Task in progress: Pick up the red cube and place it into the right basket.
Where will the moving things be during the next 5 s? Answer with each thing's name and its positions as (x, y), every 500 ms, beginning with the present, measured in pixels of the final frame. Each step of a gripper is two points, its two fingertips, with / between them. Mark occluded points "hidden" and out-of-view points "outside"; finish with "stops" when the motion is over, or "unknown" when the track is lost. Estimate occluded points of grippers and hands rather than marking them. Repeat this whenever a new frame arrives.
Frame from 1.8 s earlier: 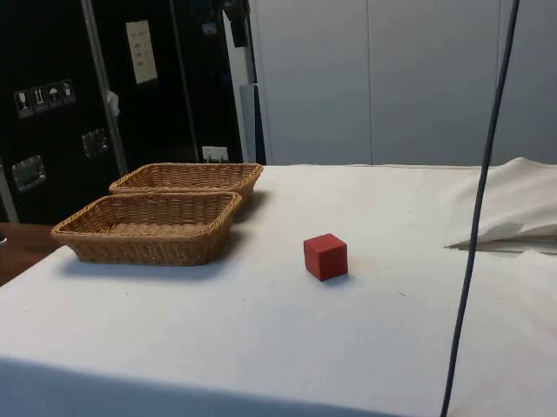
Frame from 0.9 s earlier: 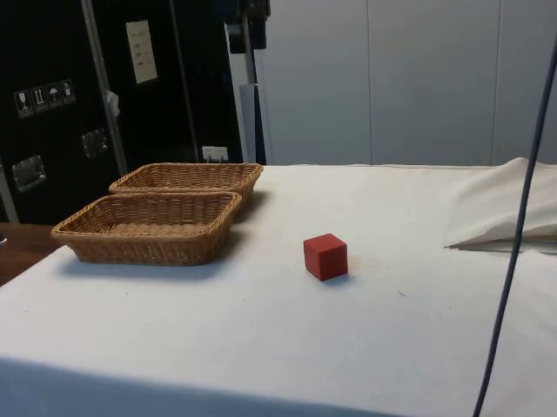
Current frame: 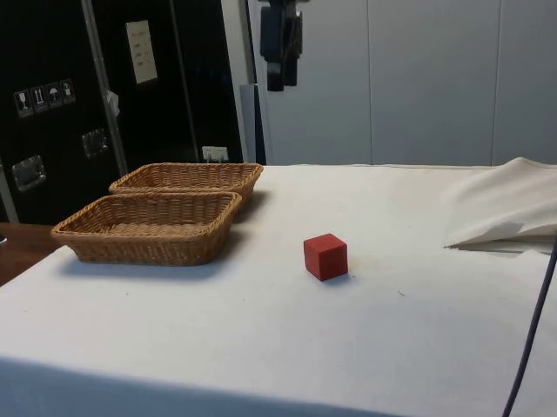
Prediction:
robot gripper: (275, 89)/(290, 84) (295, 130)/(302, 120) (311, 170)/(312, 155) (317, 204)/(311, 184) (323, 234)/(311, 209) (327, 246)/(310, 219) (329, 248)/(307, 222) (335, 251)/(310, 226) (336, 259)/(311, 233) (337, 267)/(311, 241) (336, 267)/(311, 241)

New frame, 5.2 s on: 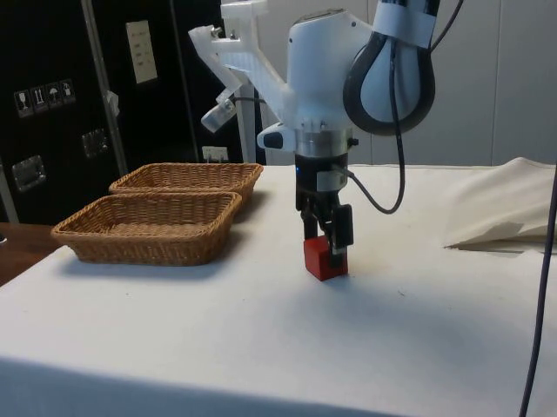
red cube: (326, 256) (323, 251) (319, 239) (313, 218) (297, 195) (277, 182) (266, 175) (260, 170) (252, 164) (247, 160) (251, 159)
robot gripper: (336, 267)/(311, 241) (332, 261)/(312, 239) (327, 250)/(310, 229) (319, 229)/(306, 209) (301, 206)/(293, 188) (280, 192)/(274, 176) (268, 184)/(264, 169) (261, 179)/(259, 164) (252, 173)/(253, 159) (246, 169)/(249, 155) (250, 167)/(254, 154)

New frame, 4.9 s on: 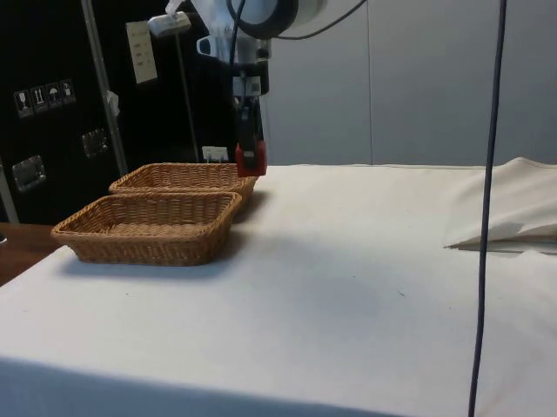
red cube: (251, 159) (252, 158) (245, 157) (237, 156) (231, 156) (228, 157) (222, 174) (221, 177) stops
robot gripper: (250, 167)/(253, 154) (250, 166)/(256, 153) (241, 165)/(249, 152) (233, 164)/(241, 151) (225, 163)/(236, 152) (222, 163)/(234, 153) (214, 179)/(230, 169) (212, 180)/(230, 167) (211, 171)/(231, 158) (210, 157)/(231, 146) (211, 146)/(233, 136)

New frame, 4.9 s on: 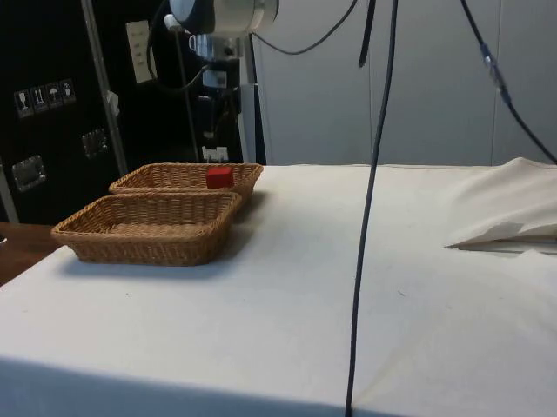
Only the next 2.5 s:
robot gripper: (210, 146)/(231, 136) (216, 145)/(237, 136) (223, 144)/(242, 136) (229, 152)/(246, 143) (235, 159)/(250, 150) (238, 162)/(252, 154)

